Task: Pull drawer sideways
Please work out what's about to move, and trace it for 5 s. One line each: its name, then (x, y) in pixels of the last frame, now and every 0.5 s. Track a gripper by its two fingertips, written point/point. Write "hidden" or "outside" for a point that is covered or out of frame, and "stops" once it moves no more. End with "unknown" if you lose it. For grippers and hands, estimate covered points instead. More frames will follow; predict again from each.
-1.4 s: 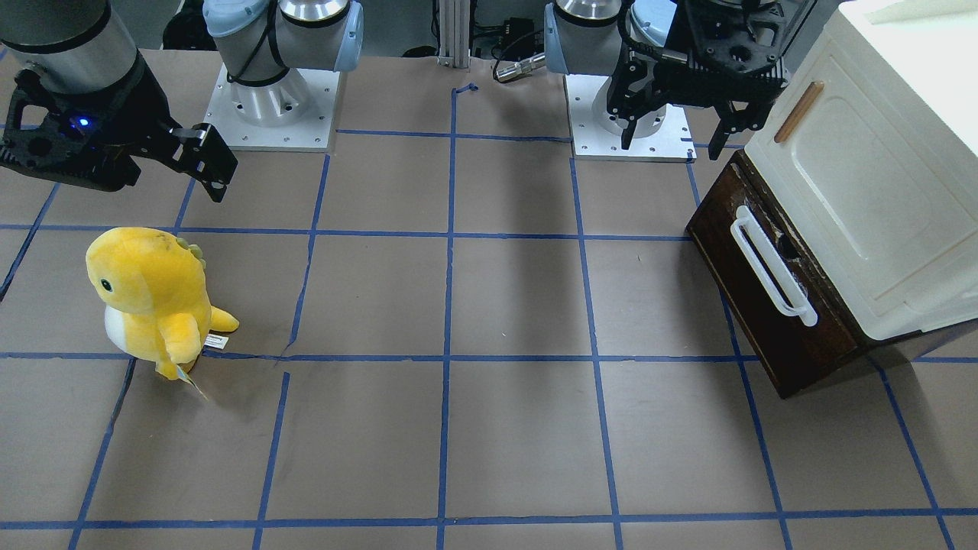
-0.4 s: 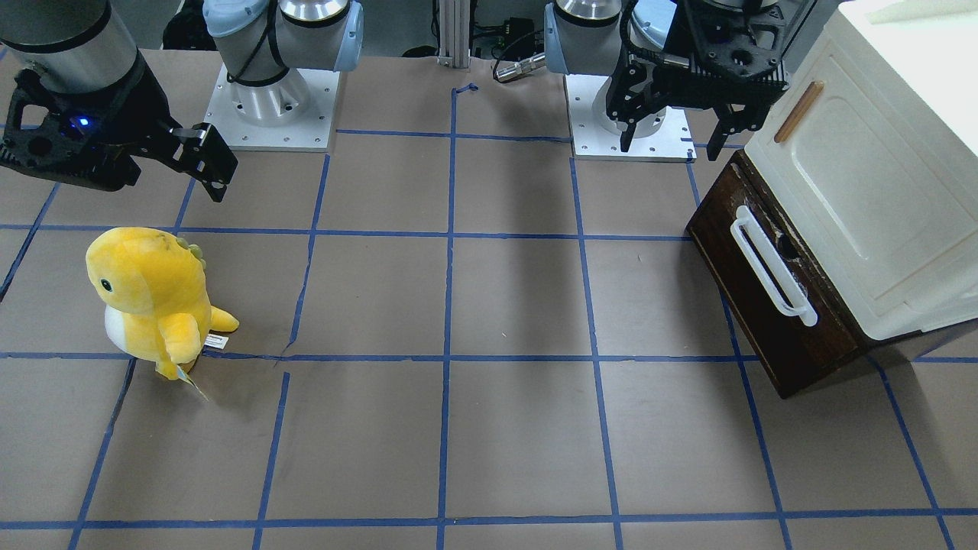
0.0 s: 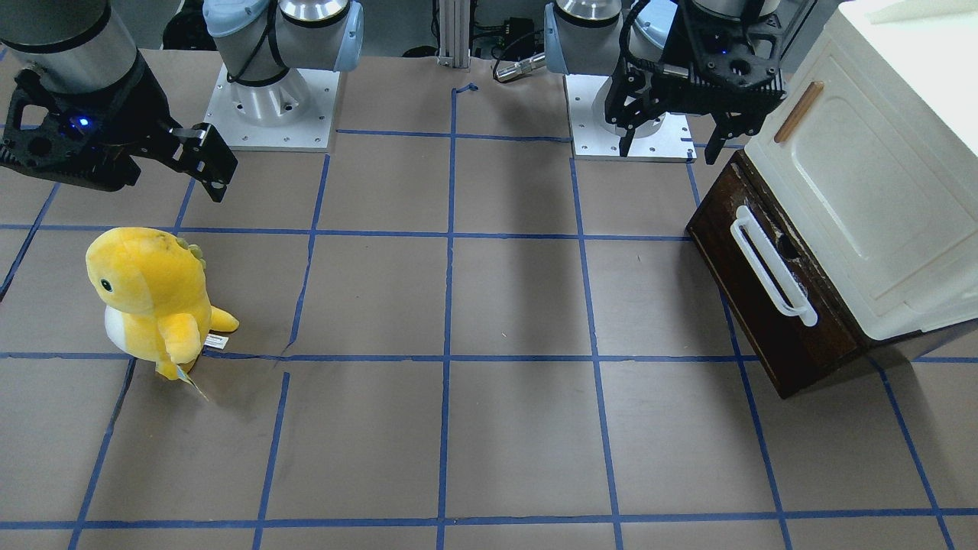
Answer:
robot's left gripper: (687, 166)/(611, 166) (630, 198)/(561, 212) (674, 228)/(618, 254) (727, 246)/(676, 272) (766, 252)/(720, 276) (763, 257)/(723, 281) (787, 257)/(750, 282) (798, 261)/(765, 282) (793, 267)/(764, 285) (787, 268)/(765, 281) (782, 270)/(774, 275)

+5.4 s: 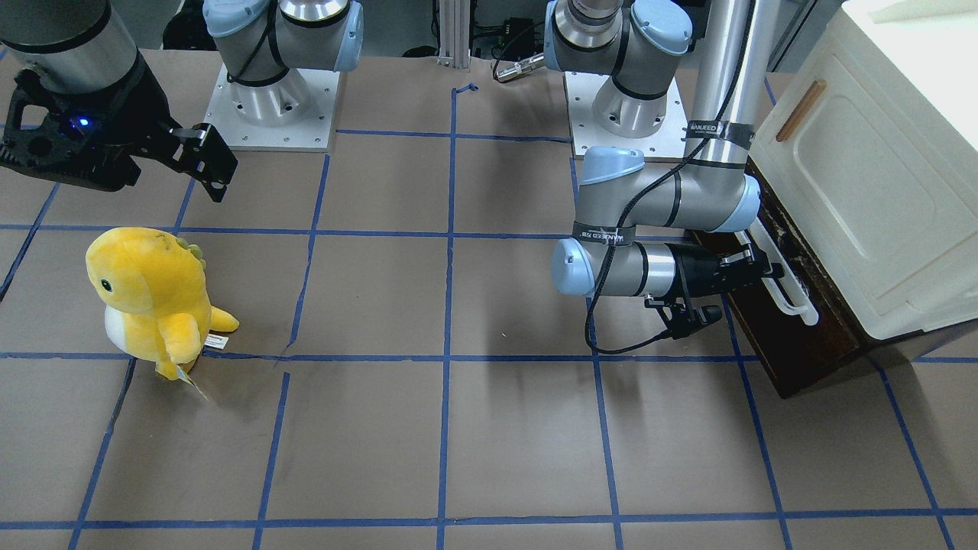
dark brown drawer with white handle: (840, 257) (836, 258) (832, 260) (828, 261) (820, 264) (811, 267) (802, 269) (793, 271) (784, 273) (778, 274) (773, 275)
robot's left gripper: (784, 269)/(776, 274) (785, 273)/(776, 278) (783, 281)/(774, 285) (771, 283)/(762, 287) (759, 288)/(750, 292) (753, 290)/(744, 295) (739, 299)/(730, 303) (728, 303)/(718, 307) (721, 305)/(712, 309) (716, 306)/(707, 310) (712, 306)/(702, 311)

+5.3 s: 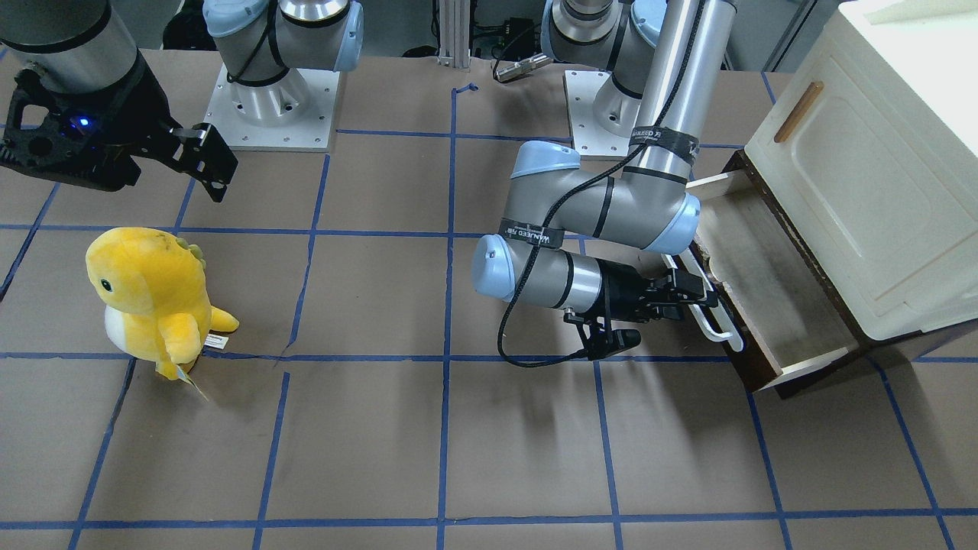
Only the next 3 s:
robot's left gripper: (717, 301)/(693, 312) (718, 289)/(673, 308) (671, 290)/(612, 303) (638, 236)/(566, 239) (655, 160)/(579, 157) (681, 152)/(603, 147) (682, 150)/(603, 145)

